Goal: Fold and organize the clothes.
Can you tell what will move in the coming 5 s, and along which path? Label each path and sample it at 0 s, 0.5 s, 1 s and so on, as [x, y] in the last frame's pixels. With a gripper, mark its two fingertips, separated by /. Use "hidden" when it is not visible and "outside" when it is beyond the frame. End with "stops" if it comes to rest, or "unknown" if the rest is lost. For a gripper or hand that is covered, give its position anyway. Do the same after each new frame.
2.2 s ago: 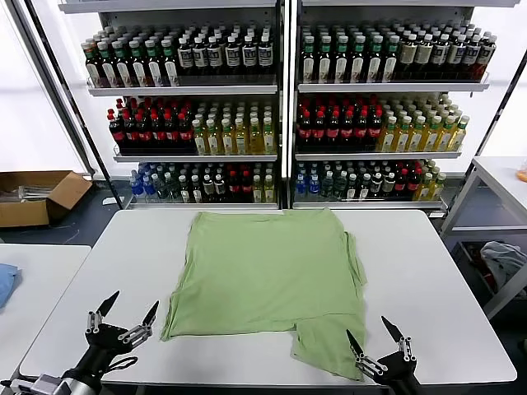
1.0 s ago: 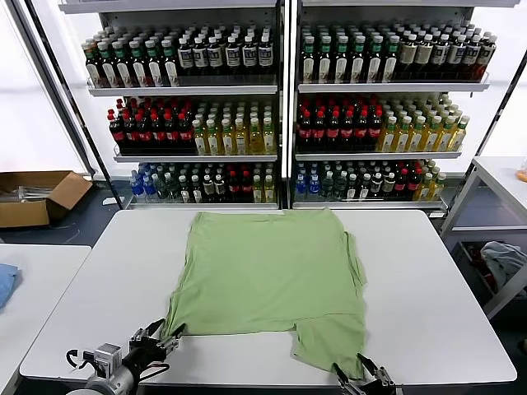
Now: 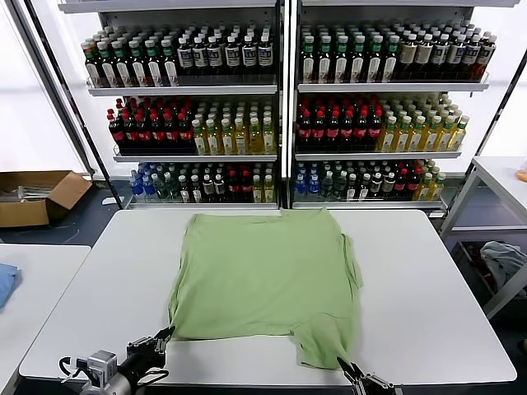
light green polo shirt: [268, 281] [268, 284] [268, 273] [268, 261] [266, 259] [266, 258] [266, 258] [266, 262] [265, 278] [261, 295] [257, 301]
robot's left gripper: [172, 327]/[174, 328] [174, 321]/[175, 321] [179, 293]/[180, 293] [180, 271]/[181, 271] [166, 269]/[177, 269] [164, 286]/[190, 286] [173, 293]/[190, 292] [179, 299]/[182, 299] [175, 314]/[176, 314] [156, 336]/[158, 336] [131, 323]/[146, 324]
robot's right gripper: [339, 360]/[337, 361] [336, 347]/[334, 347] [343, 291]/[342, 290] [342, 259]/[340, 258] [351, 264]/[337, 265] [360, 289]/[336, 292] [348, 295]/[340, 296] [345, 300]/[343, 301] [348, 319]/[346, 319] [360, 346]/[350, 348] [376, 321]/[348, 329]

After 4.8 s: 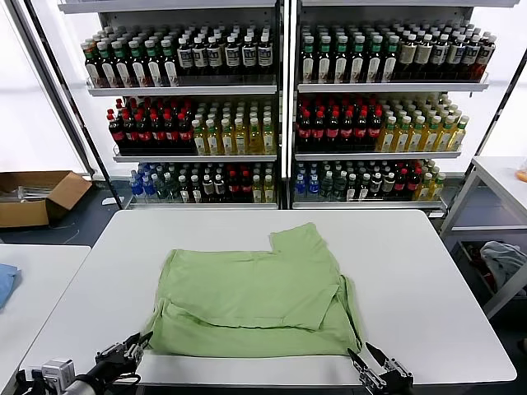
light green polo shirt: [257, 301] [257, 301] [257, 301] [257, 301] [257, 301] [257, 301] [257, 301] [256, 300] [254, 303] [254, 314] [257, 320]
robot's left gripper: [143, 333]/[151, 333] [123, 303]/[150, 305] [137, 272]/[165, 275] [153, 255]/[179, 256] [158, 250]/[183, 250] [168, 256]/[183, 257] [177, 258]/[179, 259] [176, 247]/[177, 247] [168, 246]/[170, 246] [162, 274]/[163, 274] [149, 305]/[160, 306]
robot's right gripper: [369, 340]/[349, 346] [372, 280]/[344, 288] [348, 238]/[325, 244] [334, 222]/[312, 227] [320, 229]/[300, 235] [308, 235]/[302, 237] [302, 234]/[300, 235] [301, 228]/[300, 228] [317, 239]/[316, 239] [335, 273]/[333, 274] [362, 292]/[353, 295]

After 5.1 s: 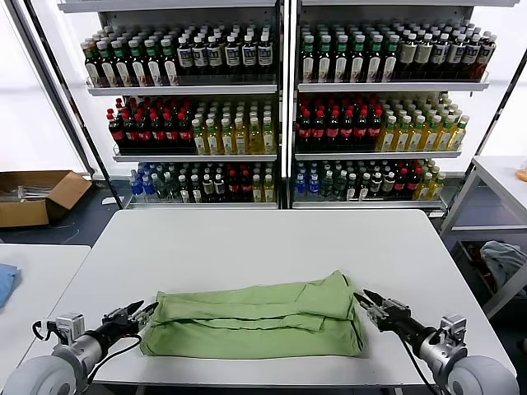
light green polo shirt: [257, 321] [257, 321] [258, 321] [241, 321] [212, 318] [141, 307] [162, 310] [169, 312] [176, 315] [183, 317] [183, 317]
robot's left gripper: [145, 304]/[158, 305] [134, 308]/[165, 307] [149, 328]/[172, 325] [163, 332]/[168, 331] [117, 307]/[119, 307] [44, 264]/[47, 264] [121, 256]/[123, 257] [194, 300]/[196, 301] [217, 306]/[235, 308] [159, 282]/[188, 279] [118, 297]/[148, 291]
robot's right gripper: [369, 289]/[358, 293] [409, 283]/[381, 288] [411, 283]/[382, 288] [413, 282]/[383, 287] [410, 278]/[381, 283] [410, 276]/[380, 281] [412, 279]/[382, 283] [412, 282]/[382, 285] [409, 288]/[380, 291] stops

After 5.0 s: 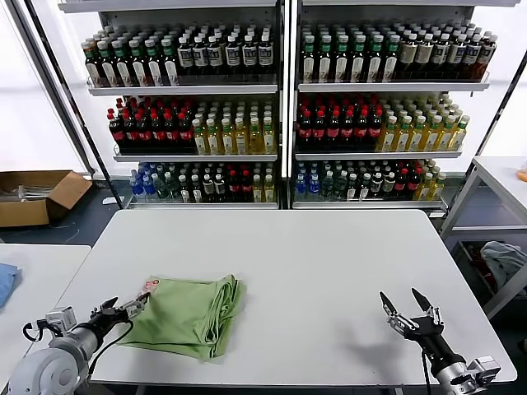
light green polo shirt: [183, 317] [184, 317] [190, 318] [121, 300] [52, 282] [88, 281] [171, 285] [218, 300] [229, 304] [233, 304] [238, 304]
robot's left gripper: [119, 298]/[148, 292] [135, 308]/[157, 304] [155, 310]/[161, 310] [127, 294]/[130, 294] [20, 258]/[23, 258] [69, 252]/[72, 252] [190, 266]/[193, 266] [229, 264]/[239, 261] [181, 248]/[206, 240] [141, 248]/[171, 241] [133, 247]/[164, 240]
robot's right gripper: [411, 290]/[381, 293] [413, 289]/[383, 291] [413, 288]/[384, 291] [417, 283]/[388, 285] [415, 279]/[386, 281] [412, 285]/[383, 287] [413, 288]/[384, 291] [397, 282]/[367, 287] [337, 282]/[309, 290] [280, 306]/[259, 317] [271, 311]/[266, 314]

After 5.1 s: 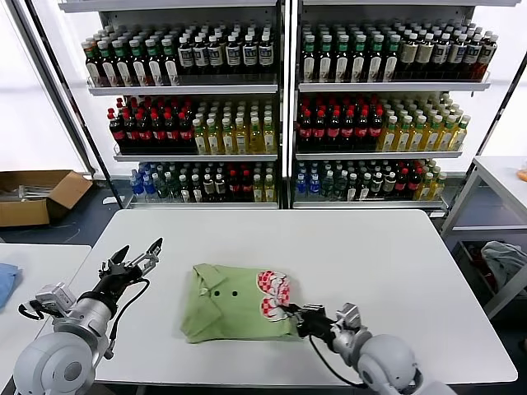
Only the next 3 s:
light green polo shirt: [239, 304] [275, 302] stops
robot's left gripper: [131, 247]/[162, 240] [133, 248]/[164, 241] [137, 251]/[168, 244] [135, 256]/[166, 249] [140, 255]/[171, 248] [126, 253]/[158, 247] [121, 258]/[155, 255]
robot's right gripper: [277, 308]/[275, 310] [328, 290]/[322, 294] [326, 265]/[305, 278] [280, 278]/[254, 295] [267, 275]/[240, 293] [325, 237]/[295, 249] [397, 259]/[363, 266]

